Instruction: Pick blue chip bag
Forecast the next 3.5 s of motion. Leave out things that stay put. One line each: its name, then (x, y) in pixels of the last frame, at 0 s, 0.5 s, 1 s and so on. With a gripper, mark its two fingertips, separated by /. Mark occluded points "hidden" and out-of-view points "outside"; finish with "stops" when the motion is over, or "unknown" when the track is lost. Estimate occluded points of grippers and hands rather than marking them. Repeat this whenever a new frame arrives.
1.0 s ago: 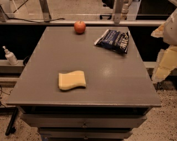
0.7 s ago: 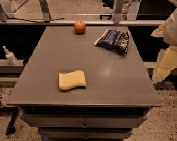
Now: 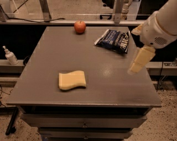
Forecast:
blue chip bag: (114, 41) (114, 41) (114, 41) (114, 40) (113, 38) (111, 35) (109, 28) (108, 23)
robot gripper with yellow fingers: (131, 72)/(132, 32) (123, 65)/(126, 29) (115, 58)/(120, 26) (110, 51)/(116, 25) (112, 45)/(115, 27) (112, 38)/(114, 28) (111, 32)/(112, 22) (110, 26)/(111, 17)

